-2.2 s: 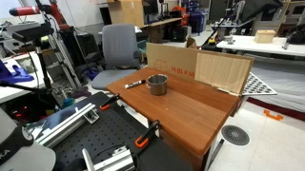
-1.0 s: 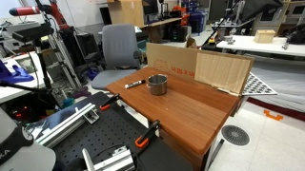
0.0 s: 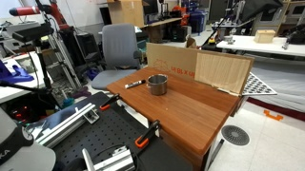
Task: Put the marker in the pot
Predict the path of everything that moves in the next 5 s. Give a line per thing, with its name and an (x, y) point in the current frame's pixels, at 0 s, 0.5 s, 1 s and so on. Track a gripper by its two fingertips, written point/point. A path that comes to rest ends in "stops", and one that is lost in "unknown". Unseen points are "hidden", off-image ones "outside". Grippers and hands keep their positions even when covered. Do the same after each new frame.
gripper: outside (160, 12)/(135, 4) (155, 31)/(135, 22) (149, 50)/(133, 41) (146, 59)/(133, 51) (139, 68)/(128, 62) (135, 74)/(124, 69) (137, 77)/(127, 73) (138, 82)/(128, 77) (142, 85)/(132, 82) (143, 84)/(133, 81)

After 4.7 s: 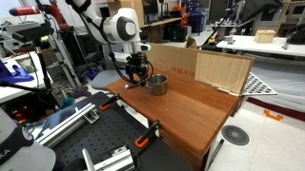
black and white marker: (135, 84) (135, 84) (135, 84) (136, 85) (136, 85) (134, 76) (135, 67) (146, 57) (158, 52) (161, 55) (159, 62)
gripper: (143, 85)/(133, 82) (143, 83)/(133, 81) (143, 86)/(134, 83) (142, 86)/(139, 85) (141, 85)/(139, 85) (136, 78)/(134, 77) (139, 68)/(136, 68) (151, 58)/(147, 58) (165, 50)/(161, 50) (167, 53)/(163, 53) (164, 59)/(161, 60)

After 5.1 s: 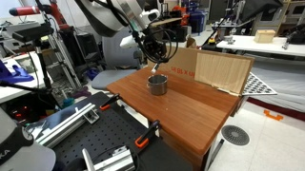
black and white marker: (158, 64) (159, 68) (159, 74) (159, 78) stops
gripper: (164, 61)/(161, 61) (166, 65)/(162, 65) (166, 70)/(162, 70) (167, 75)/(162, 75) (170, 74)/(159, 75) (169, 73)/(157, 73) (159, 70)/(147, 68) (148, 70)/(137, 67) (146, 71)/(134, 67) stops

